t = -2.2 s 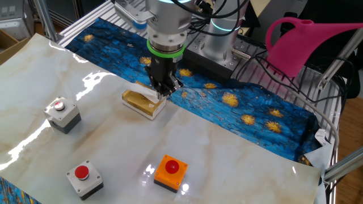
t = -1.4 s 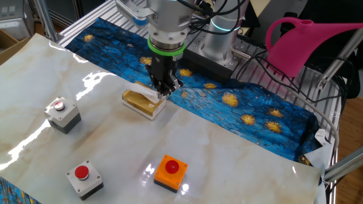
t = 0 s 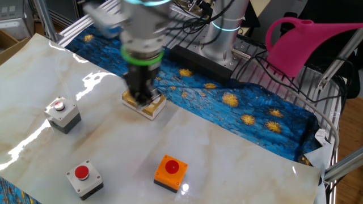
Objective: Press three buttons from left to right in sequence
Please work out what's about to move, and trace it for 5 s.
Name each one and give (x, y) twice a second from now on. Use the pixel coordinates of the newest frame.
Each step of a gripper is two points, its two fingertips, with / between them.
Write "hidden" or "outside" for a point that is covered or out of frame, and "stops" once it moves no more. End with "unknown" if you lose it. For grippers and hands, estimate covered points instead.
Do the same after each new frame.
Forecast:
gripper: (143, 107)/(143, 107) (126, 116)/(126, 116) (120, 111)/(120, 111) (111, 101)/(111, 101) (103, 88)/(103, 88) stops

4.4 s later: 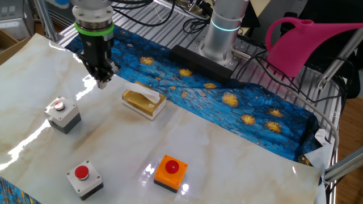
gripper: (102, 88)/(102, 88) (102, 88)/(102, 88) (102, 87)/(102, 87) (101, 88)/(101, 88) (100, 89)/(100, 89) (89, 94)/(86, 90) (73, 97)/(70, 93) (62, 99)/(59, 96) (55, 101)/(52, 97) (57, 102)/(52, 96) (62, 108)/(50, 93)

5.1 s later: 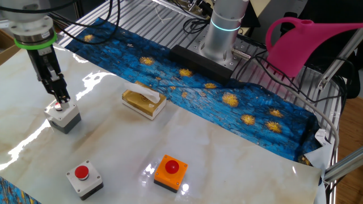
gripper: (68, 110)/(54, 93) (71, 111)/(59, 96) (71, 112)/(58, 95) (70, 116)/(55, 100) (69, 118)/(55, 102) (70, 120)/(57, 104) (71, 122)/(57, 106) (71, 123)/(58, 108) (71, 123)/(59, 107) stops

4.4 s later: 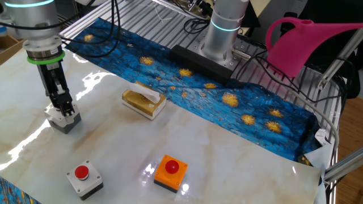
gripper: (71, 123)/(60, 109) (72, 124)/(60, 110) (70, 123)/(58, 108) (71, 118)/(57, 101) (75, 115)/(65, 101) (82, 113)/(74, 100) (85, 112)/(79, 104) (86, 110)/(85, 108) (82, 117)/(82, 117) (78, 125)/(78, 125) (79, 135)/(79, 135)

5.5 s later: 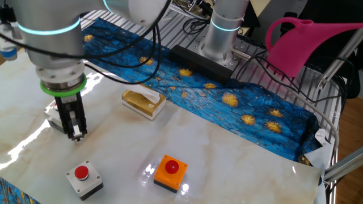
gripper: (79, 142)/(79, 142) (74, 149)/(74, 149) (75, 148)/(75, 148) (73, 149)/(73, 149) (74, 148)/(74, 148) (73, 149)/(73, 149) (74, 148)/(74, 148) (74, 148)/(74, 148) (73, 149)/(73, 149) (75, 147)/(75, 147) (73, 151)/(73, 151)

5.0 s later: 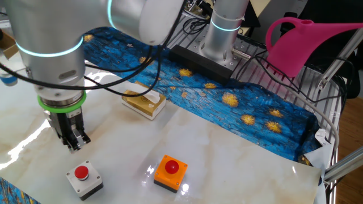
gripper: (74, 151)/(74, 151) (71, 158)/(71, 158) (72, 161)/(72, 161) (67, 170)/(67, 170) (69, 168)/(69, 168) (70, 164)/(70, 164) (71, 160)/(71, 160) stops

